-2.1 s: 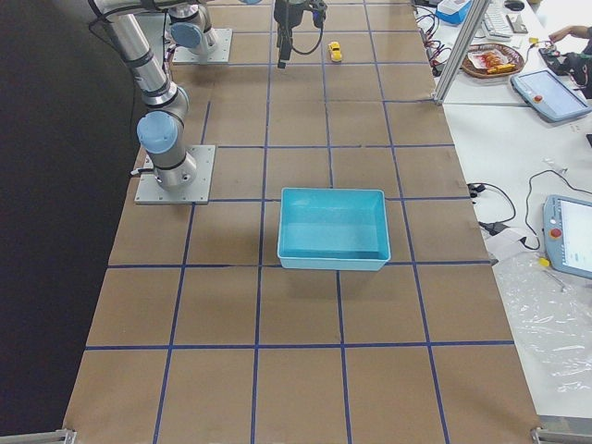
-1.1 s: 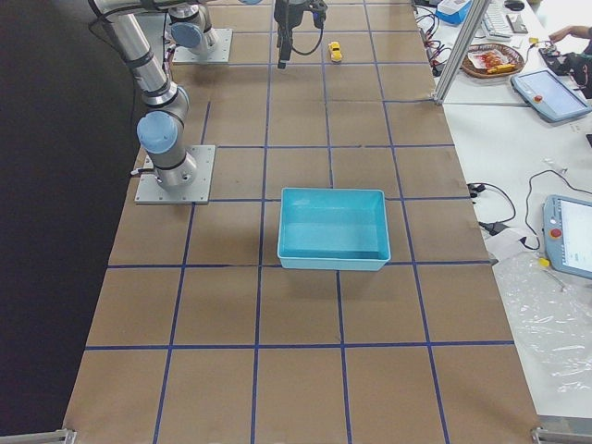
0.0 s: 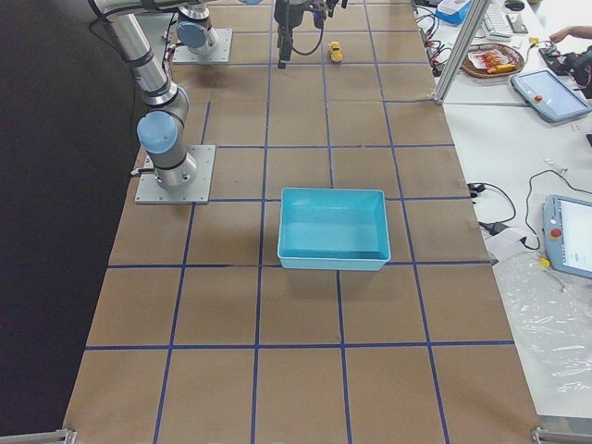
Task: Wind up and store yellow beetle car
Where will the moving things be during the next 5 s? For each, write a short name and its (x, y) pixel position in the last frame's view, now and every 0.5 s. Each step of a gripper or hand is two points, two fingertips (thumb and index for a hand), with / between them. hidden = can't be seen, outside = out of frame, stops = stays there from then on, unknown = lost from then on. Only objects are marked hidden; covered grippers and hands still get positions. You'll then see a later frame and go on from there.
robot's left gripper: (342, 14)/(329, 22) (341, 26)/(326, 30) (342, 36)/(325, 37) (347, 46)/(330, 48) (346, 50)/(328, 51) (342, 52)/(326, 52) stops

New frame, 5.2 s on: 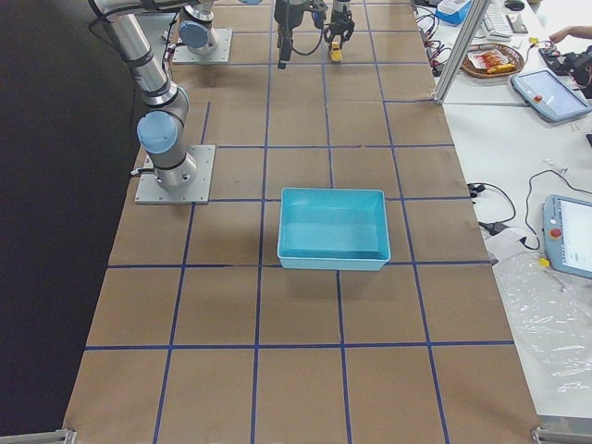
yellow beetle toy car: (335, 51) (335, 50) (335, 49) (334, 47) (334, 45) (333, 43) (332, 42) (331, 40) (330, 37) (329, 35) (329, 32)
robot's left gripper: (338, 53)/(329, 53) (338, 52)/(329, 52) (337, 51)/(329, 51) (337, 48)/(328, 49) (337, 47)/(328, 47) (336, 45)/(327, 45) (335, 43)/(326, 43) (333, 41)/(325, 42) (331, 40)/(322, 40) (331, 37)/(323, 37) (331, 34)/(322, 34)

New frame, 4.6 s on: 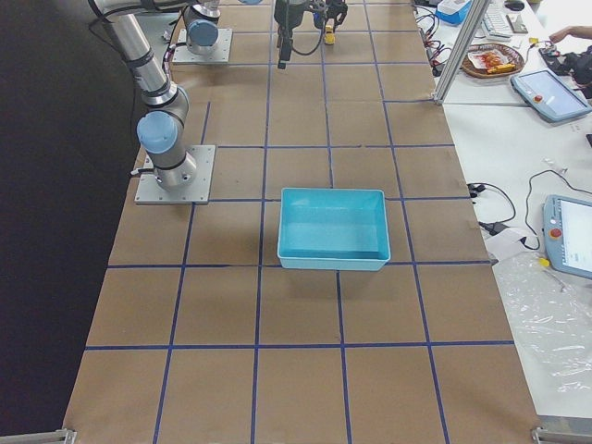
yellow beetle toy car: (329, 34) (329, 32) (329, 31) (329, 33) (329, 36) (331, 43) (334, 51) (336, 60) (338, 67) (340, 73) (341, 76)
robot's left gripper: (331, 37)/(323, 37) (331, 34)/(322, 34) (330, 32)/(322, 32) (333, 28)/(319, 28) (335, 20)/(318, 21) (340, 0)/(323, 2) outside outside outside outside outside

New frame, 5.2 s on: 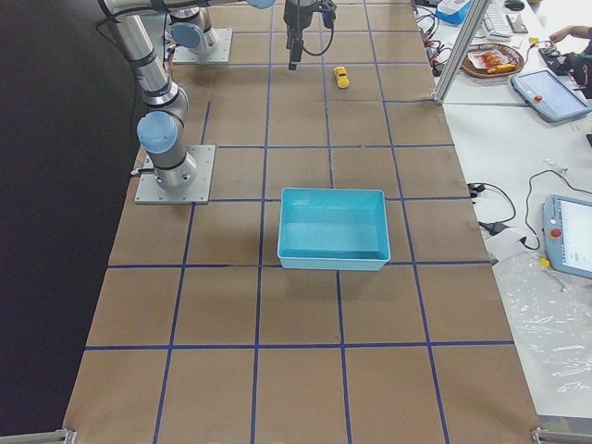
robot's right gripper: (290, 51)/(292, 70) (289, 51)/(292, 70) (288, 51)/(292, 70) (288, 51)/(293, 70) (295, 48)/(306, 65) (307, 44)/(320, 61) (323, 47)/(323, 64) (327, 50)/(311, 58) (334, 56)/(314, 56) (340, 65)/(319, 61) (346, 69)/(326, 62)

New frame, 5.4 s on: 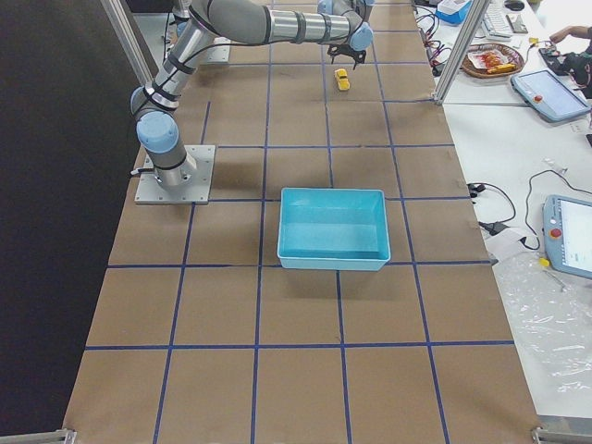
yellow beetle toy car: (342, 80) (342, 80) (342, 80) (343, 80) (343, 79) (343, 77) (343, 80) (343, 83) (342, 92) (334, 125) (327, 157)
human hand: (556, 42)/(549, 39) (556, 42)/(549, 39) (556, 42)/(549, 39) (556, 42)/(549, 39) (556, 42)/(549, 39) (556, 42)/(549, 39) (560, 38)/(553, 36) (564, 35)/(557, 33) (566, 33)/(559, 31) (562, 35)/(555, 33) (558, 37)/(551, 35)
robot's right gripper: (351, 71)/(332, 65) (352, 76)/(332, 72) (355, 80)/(335, 78) (351, 83)/(333, 81) (345, 83)/(333, 82) (345, 79)/(335, 79) (348, 69)/(337, 70) (347, 74)/(336, 77) (340, 90)/(330, 97) (331, 120)/(324, 129) (325, 153)/(320, 163)

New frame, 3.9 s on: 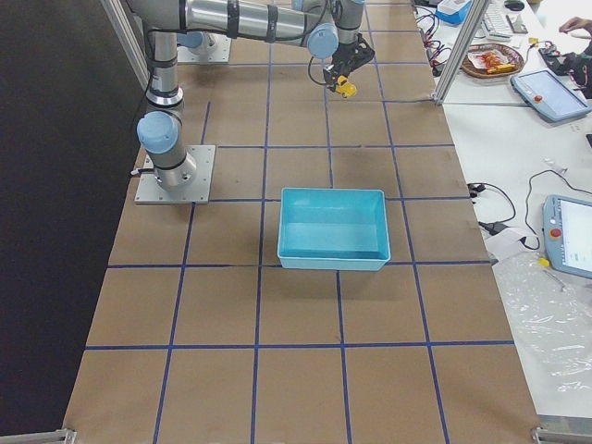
yellow beetle toy car: (343, 86) (336, 119) (328, 151) (321, 184) (323, 197) (326, 210) (329, 222) (331, 226) (333, 227) stops
human hand: (567, 32)/(560, 31) (563, 34)/(556, 32) (559, 37)/(552, 34) (554, 39)/(548, 36) (555, 40)/(548, 37) (555, 41)/(549, 38) (556, 42)/(549, 39) outside outside outside outside
robot's right gripper: (341, 86)/(332, 92) (332, 114)/(324, 122) (326, 146)/(321, 156) (318, 181)/(313, 192) (327, 206)/(323, 218) (327, 216)/(323, 227) (327, 219)/(323, 231) (327, 222)/(323, 233) (332, 221)/(327, 237) (336, 216)/(329, 238) (346, 198)/(338, 220)

